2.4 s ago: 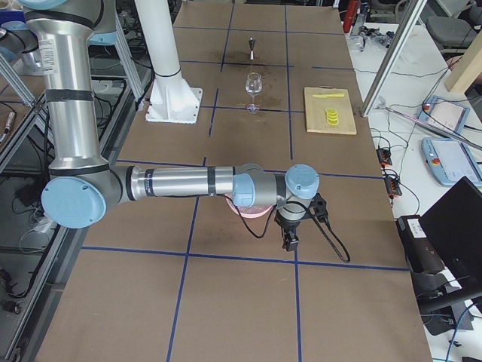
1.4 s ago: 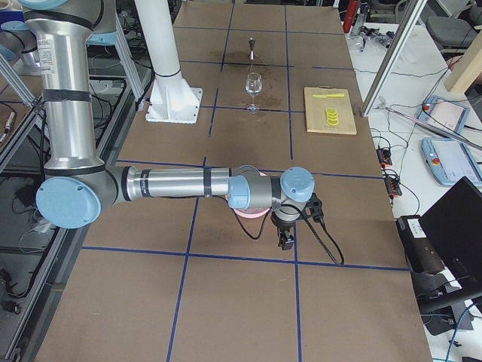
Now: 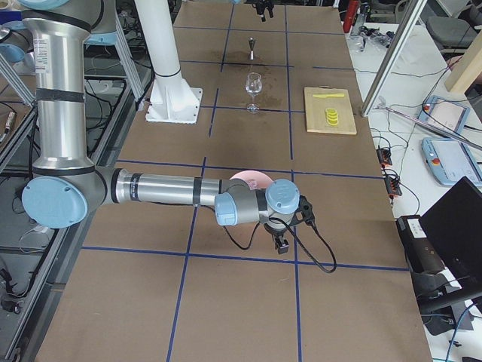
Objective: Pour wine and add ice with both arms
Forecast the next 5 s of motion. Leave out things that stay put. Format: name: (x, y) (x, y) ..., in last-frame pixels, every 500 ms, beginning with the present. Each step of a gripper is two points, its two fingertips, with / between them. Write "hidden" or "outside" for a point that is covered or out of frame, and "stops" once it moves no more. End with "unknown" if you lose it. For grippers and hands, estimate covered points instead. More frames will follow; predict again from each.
robot's left gripper: (270, 19)/(263, 22) (263, 23)/(257, 28) (256, 28)/(250, 33) (251, 33)/(246, 39) (250, 37)/(245, 44) (250, 41)/(246, 48) (252, 43)/(248, 51) (252, 47)/(248, 55) stops

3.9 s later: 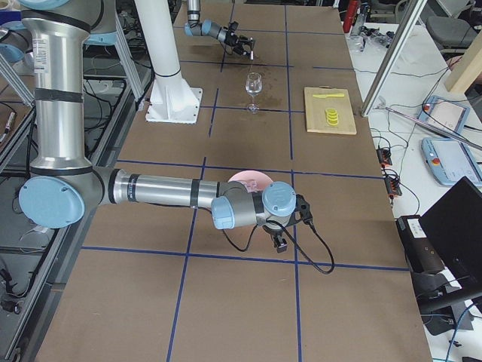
steel jigger: (252, 49) (252, 49) (252, 49) (252, 49) (252, 49) (252, 46) (252, 43) (253, 45) (253, 49) (252, 55) (252, 59)
robot's left gripper: (252, 47)/(248, 55) (252, 47)/(248, 55) (253, 47)/(249, 55) (253, 47)/(250, 54) (254, 48)/(252, 53) (254, 50)/(253, 51) (255, 46)/(254, 48) (256, 45)/(254, 47) (256, 54)/(255, 56) (257, 58)/(255, 61) (257, 64)/(255, 67)

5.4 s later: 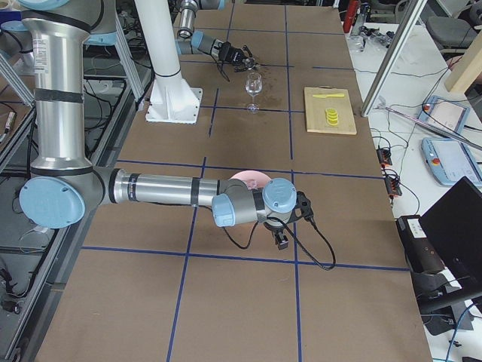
steel jigger: (252, 63) (256, 61) (260, 60) (263, 58) (264, 54) (264, 49) (259, 47) (258, 38) (256, 29) (254, 32) (252, 36)
robot's left gripper: (257, 65)/(256, 69) (260, 66)/(258, 70) (265, 63)/(263, 66) (268, 58)/(267, 61) (269, 55)/(268, 58) (270, 47)/(269, 51) (267, 43)/(266, 47) (262, 33)/(260, 37) (259, 31)/(258, 33) (258, 36)/(257, 38) (257, 38)/(256, 40)
robot's right gripper: (268, 218)/(278, 241) (268, 216)/(277, 241) (268, 216)/(277, 240) (268, 218)/(277, 242) (270, 223)/(278, 247) (274, 220)/(282, 245) (275, 216)/(285, 240) (275, 211)/(285, 235) (276, 208)/(286, 231) stops

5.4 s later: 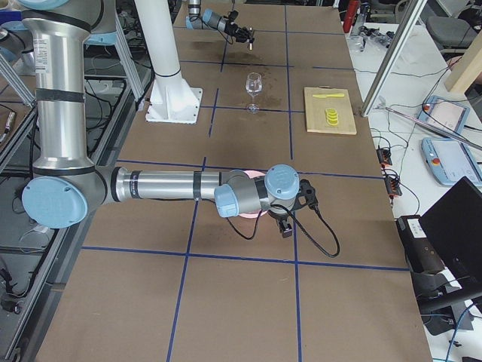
steel jigger: (250, 38) (246, 44) stops
robot's left gripper: (253, 41)/(252, 43) (248, 47)/(247, 49) (247, 49)/(246, 51) (247, 49)/(245, 51) (246, 48)/(243, 52) (243, 44)/(236, 49) (238, 32)/(229, 37) (240, 25)/(232, 29) (266, 22)/(260, 27) (284, 15)/(279, 20) (282, 12)/(279, 17)
robot's right gripper: (273, 206)/(283, 230) (271, 206)/(281, 230) (271, 206)/(280, 230) (269, 205)/(279, 229) (268, 203)/(278, 227) (268, 202)/(277, 226) (269, 201)/(277, 225) (271, 199)/(279, 223) (269, 187)/(274, 210) (259, 170)/(260, 190) (253, 178)/(253, 198)

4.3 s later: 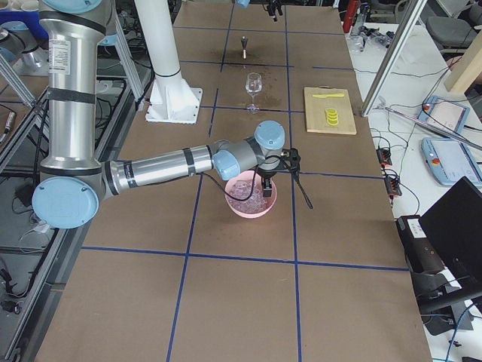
clear ice cube: (252, 202) (252, 202) (252, 202) (252, 201) (255, 179) (261, 143) (262, 107) (252, 75) hidden hidden hidden
robot's right gripper: (264, 172)/(265, 194) (255, 174)/(256, 194) (252, 183)/(250, 201) (250, 190)/(249, 203) (253, 188)/(252, 193) (264, 149)/(264, 154) (263, 98)/(261, 102) (254, 69)/(252, 73) (255, 66)/(252, 71) (258, 70)/(252, 84) (270, 112)/(266, 129)

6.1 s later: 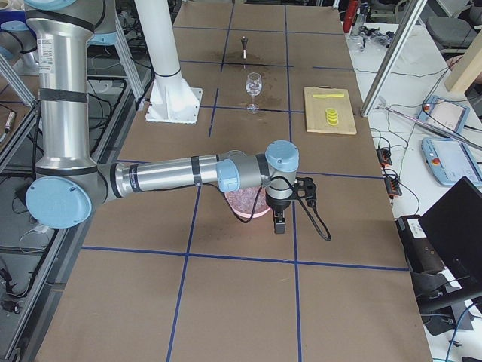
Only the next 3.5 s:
robot's right gripper: (274, 208)/(277, 231) (269, 223)/(270, 246) (262, 232)/(264, 257) (262, 234)/(263, 258) (258, 235)/(257, 260) (253, 226)/(253, 251) (253, 219)/(253, 244) (253, 218)/(253, 244)

